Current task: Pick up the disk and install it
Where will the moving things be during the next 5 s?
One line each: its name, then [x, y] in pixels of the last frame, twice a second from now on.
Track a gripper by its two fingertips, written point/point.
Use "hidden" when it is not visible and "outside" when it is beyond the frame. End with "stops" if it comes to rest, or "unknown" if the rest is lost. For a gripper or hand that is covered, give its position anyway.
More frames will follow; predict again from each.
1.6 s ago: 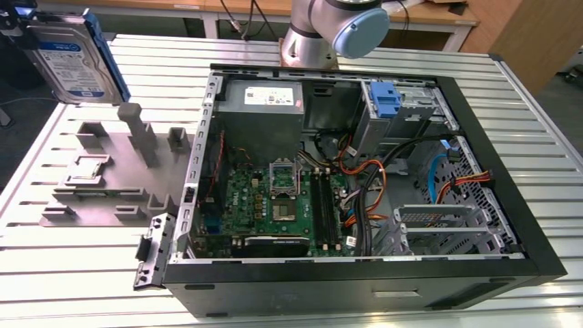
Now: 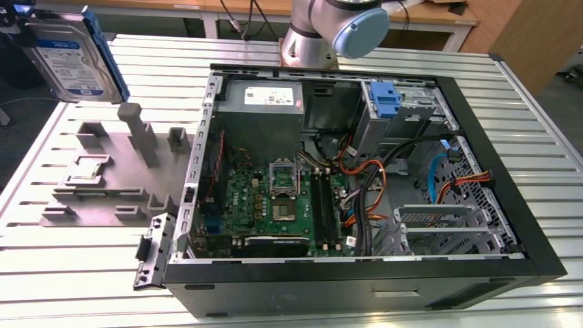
gripper: [41, 34]/[31, 46] [40, 33]/[31, 45] [40, 33]/[30, 44] [39, 32]/[29, 43] [38, 31]/[29, 42] [38, 30]/[28, 41] [37, 29]/[28, 41] [37, 28]/[27, 40] [36, 28]/[27, 39] [35, 25]/[25, 37] [34, 23]/[24, 35]

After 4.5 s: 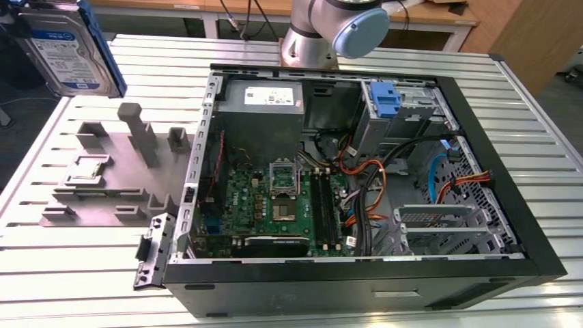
hard disk in blue caddy: [67, 49] [67, 48] [66, 46] [65, 45] [64, 44] [64, 43] [64, 43] stops
gripper: [35, 25]/[25, 37] [34, 23]/[24, 35] [33, 21]/[23, 33] [32, 20]/[22, 32] [31, 19]/[21, 30] [31, 18]/[20, 30] [30, 17]/[20, 29] [30, 17]/[19, 28] stops

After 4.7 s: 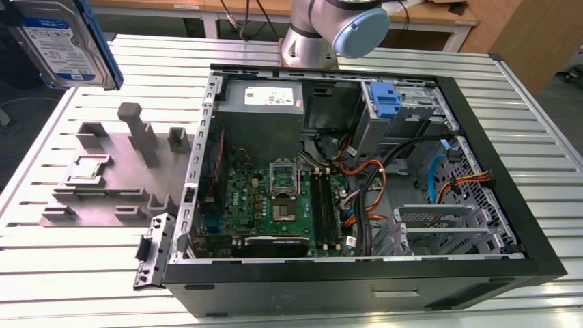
hard disk in blue caddy: [62, 39] [61, 39] [60, 37] [58, 35] [57, 32] [56, 30] stops
gripper: [28, 13]/[17, 25] [27, 12]/[17, 24] [26, 10]/[15, 22] [25, 8]/[14, 19] [23, 5]/[12, 17] [21, 1]/[10, 13] outside/[7, 9] stops

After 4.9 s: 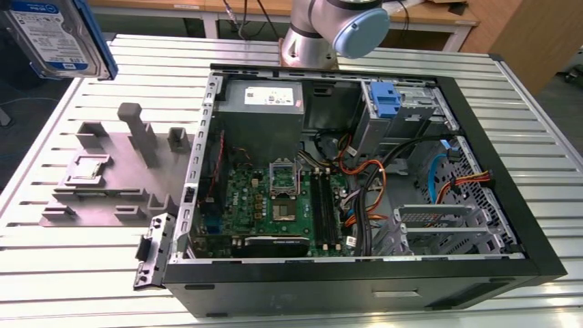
hard disk in blue caddy: [54, 27] [53, 25] [51, 23] [49, 19] [46, 15] [44, 11] [41, 7] stops
gripper: outside/[5, 9] outside/[4, 8] outside/[1, 3] outside outside outside outside outside stops

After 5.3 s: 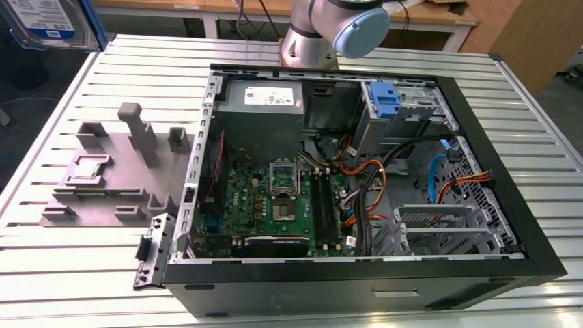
hard disk in blue caddy: [41, 3] [42, 3] [43, 3] [44, 3] [46, 3] [48, 3] [49, 3] [52, 3] stops

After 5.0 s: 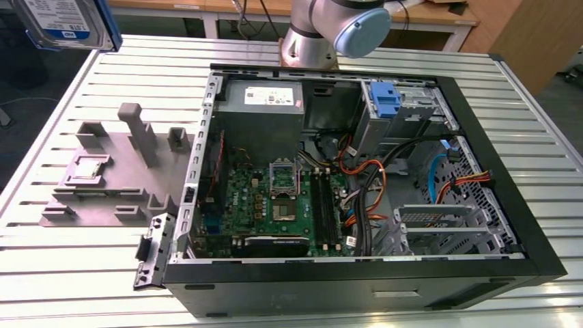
hard disk in blue caddy: [56, 3] [58, 3] [60, 3] [61, 3] [62, 3] [61, 3] [59, 3] [58, 4] [59, 4] [64, 5] [70, 5]

